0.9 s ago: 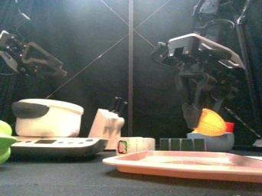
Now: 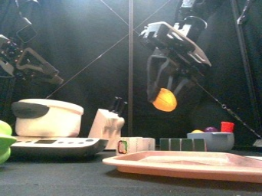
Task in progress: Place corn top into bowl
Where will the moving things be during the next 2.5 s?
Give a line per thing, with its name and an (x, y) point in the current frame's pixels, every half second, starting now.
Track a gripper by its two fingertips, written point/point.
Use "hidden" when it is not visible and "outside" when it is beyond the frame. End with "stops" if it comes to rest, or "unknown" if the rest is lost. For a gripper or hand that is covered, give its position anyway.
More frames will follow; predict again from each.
yellow toy corn top: (165, 100) (176, 100) (186, 101) (206, 116) (207, 119) (207, 123)
left gripper: (63, 81)/(59, 83) (52, 92)/(47, 93) (40, 103)/(36, 104) (38, 105)/(33, 106) stops
right gripper: (151, 101)/(168, 101) (164, 102)/(179, 101) (177, 103)/(190, 102) (197, 118)/(211, 118) (198, 121)/(211, 121) (199, 124)/(212, 124)

